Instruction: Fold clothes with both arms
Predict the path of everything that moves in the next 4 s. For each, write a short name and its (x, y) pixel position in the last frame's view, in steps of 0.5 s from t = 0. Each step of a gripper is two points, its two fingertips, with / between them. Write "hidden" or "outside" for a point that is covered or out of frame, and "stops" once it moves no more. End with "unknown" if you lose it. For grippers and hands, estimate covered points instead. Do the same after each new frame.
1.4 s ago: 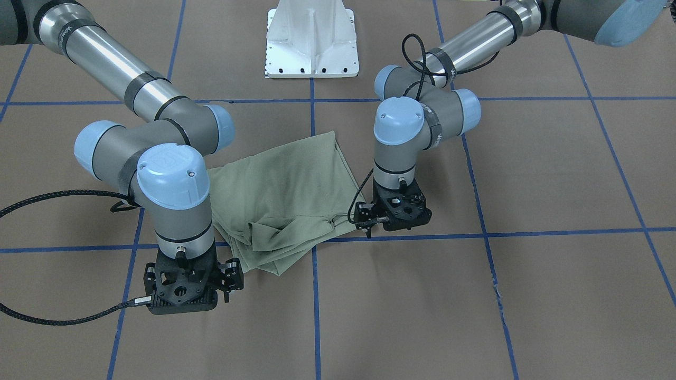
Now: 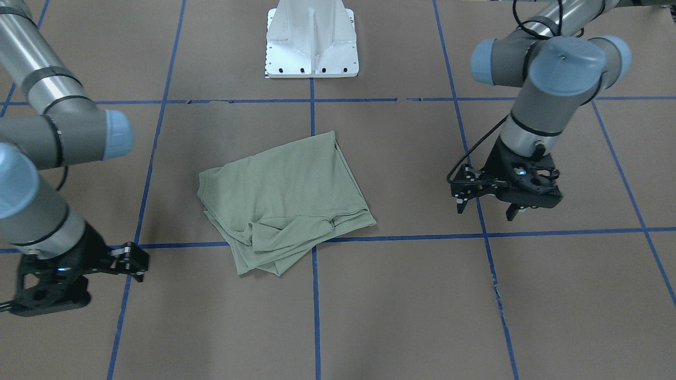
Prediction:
robot's left gripper: (504, 219)/(459, 212) (664, 201)/(610, 188) outside outside outside outside stops
robot's right gripper: (144, 277)/(93, 286) outside outside outside stops

